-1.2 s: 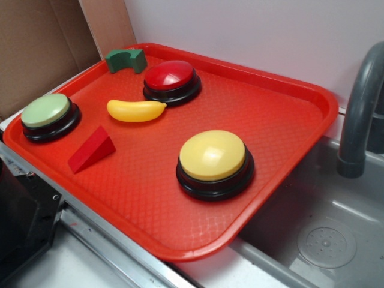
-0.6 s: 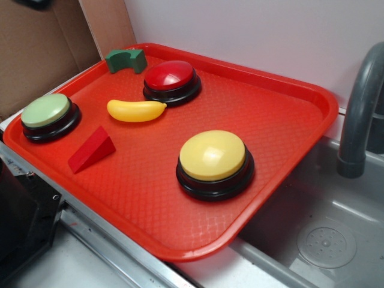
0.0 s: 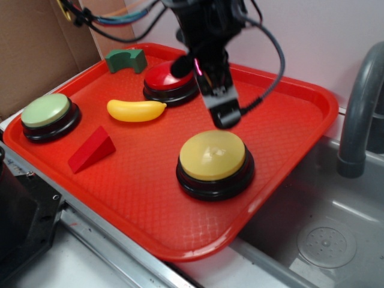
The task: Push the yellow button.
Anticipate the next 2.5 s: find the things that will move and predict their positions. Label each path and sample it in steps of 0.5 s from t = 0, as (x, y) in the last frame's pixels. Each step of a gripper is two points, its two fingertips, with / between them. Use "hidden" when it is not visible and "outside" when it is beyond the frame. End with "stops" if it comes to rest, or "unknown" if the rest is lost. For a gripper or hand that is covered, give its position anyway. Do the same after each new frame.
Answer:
robot's right gripper: (217, 80)/(233, 120) (227, 140)/(244, 173) (222, 141)/(242, 174) (200, 76)/(219, 114) (188, 64)/(209, 97) (169, 57)/(190, 86)

